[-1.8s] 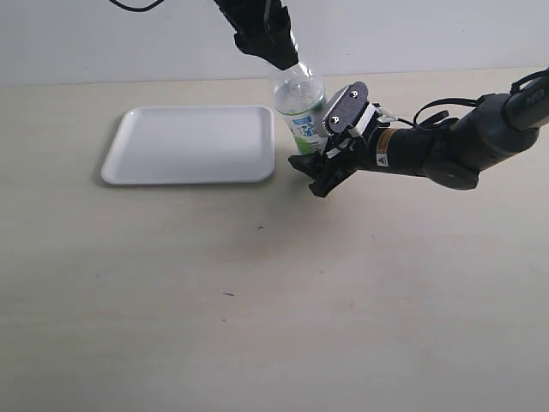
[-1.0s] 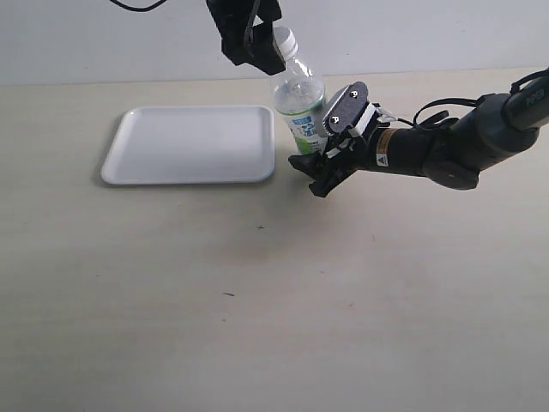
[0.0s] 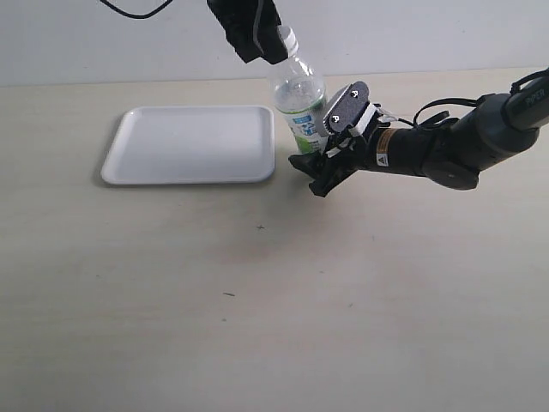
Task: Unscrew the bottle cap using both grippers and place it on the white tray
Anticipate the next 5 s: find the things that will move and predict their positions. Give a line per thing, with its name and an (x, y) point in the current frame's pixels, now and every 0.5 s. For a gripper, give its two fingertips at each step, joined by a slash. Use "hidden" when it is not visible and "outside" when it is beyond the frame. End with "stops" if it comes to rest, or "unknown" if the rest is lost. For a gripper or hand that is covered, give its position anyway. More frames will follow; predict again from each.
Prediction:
white bottle cap: (282, 39) (278, 41) (280, 32) (284, 21) (255, 40) (227, 59) (213, 102) (202, 151) (204, 156) (207, 160) (208, 161)
clear plastic bottle with lime label: (301, 103) (301, 103) (301, 103) (301, 103) (306, 99) (311, 94) (312, 94) (312, 94) (312, 94) (312, 94) (317, 90)
robot's left gripper: (276, 32)/(282, 62) (268, 40)/(294, 55) (264, 44)/(300, 48) (274, 24)/(311, 22) outside (219, 50)/(249, 57) (199, 116)/(225, 128) (191, 145)/(215, 158) (192, 154)/(216, 167) (186, 153)/(221, 171) (184, 142)/(221, 161)
robot's right gripper: (290, 161)/(313, 124) (290, 161)/(313, 124) (290, 161)/(313, 124) (290, 160)/(313, 124) (295, 152)/(323, 120) stops

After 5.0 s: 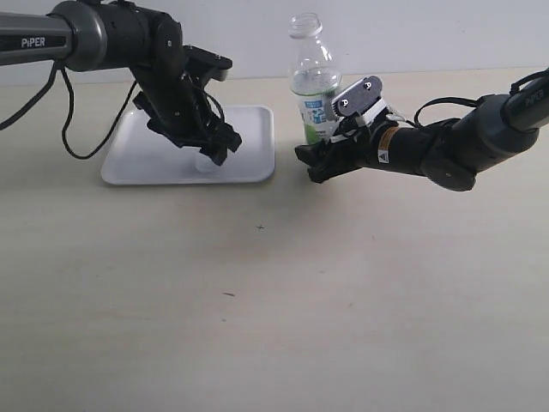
robot's left gripper: (184, 142)/(221, 161) (183, 122)/(221, 140) (183, 122)/(221, 140) (181, 104)/(222, 121) (175, 115)/(216, 132) (163, 108)/(197, 121) (126, 120)/(164, 131) (58, 152)/(59, 152) outside outside outside
robot's right gripper: (295, 149)/(325, 122) (293, 147)/(326, 126) (283, 153)/(319, 125) (285, 159)/(324, 126) (293, 165)/(331, 133) (296, 176)/(333, 146) (331, 167)/(369, 144) (372, 189)/(373, 189) stops

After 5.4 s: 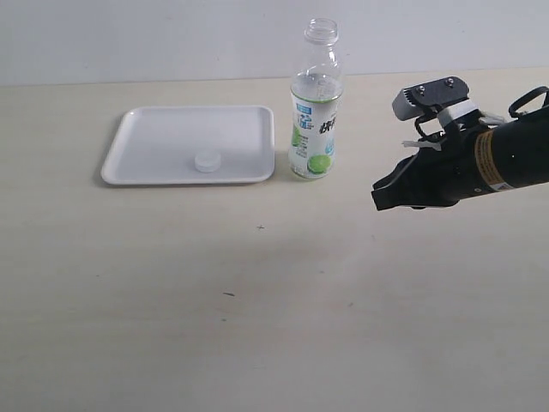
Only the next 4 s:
robot's right gripper: (373, 190)/(374, 190) (373, 190)/(374, 190) (427, 92)/(427, 92) outside outside outside outside outside outside

